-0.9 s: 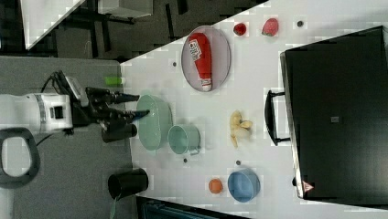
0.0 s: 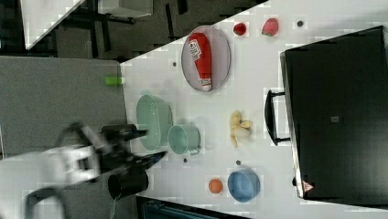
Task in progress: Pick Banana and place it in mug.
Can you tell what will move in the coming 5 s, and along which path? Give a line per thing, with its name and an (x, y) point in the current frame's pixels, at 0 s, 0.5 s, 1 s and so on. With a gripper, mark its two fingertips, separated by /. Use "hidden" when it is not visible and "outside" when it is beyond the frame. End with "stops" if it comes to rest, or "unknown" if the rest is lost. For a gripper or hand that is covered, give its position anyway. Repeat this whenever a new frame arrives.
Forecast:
peeled yellow banana: (239, 127) (239, 127) (237, 127) (233, 125) (229, 124) (207, 124) (174, 127) (160, 135) (145, 143) (159, 141) (173, 139)
black robot gripper: (148, 132)/(167, 152) (199, 136)/(210, 145) (230, 137)/(235, 140) (230, 134)/(234, 137) (229, 131)/(233, 133) (209, 132)/(213, 133) (176, 136)/(181, 138) (161, 143)/(166, 145) (145, 150)/(151, 152) (153, 142)/(161, 147) (160, 133)/(171, 142)

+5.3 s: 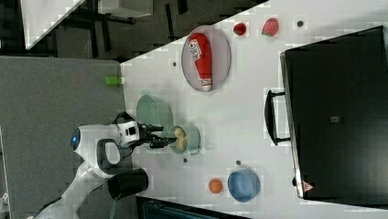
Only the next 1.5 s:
black robot gripper: (164, 128)/(176, 139) (145, 125)/(159, 141) (127, 122)/(141, 143) (116, 120)/(132, 144)

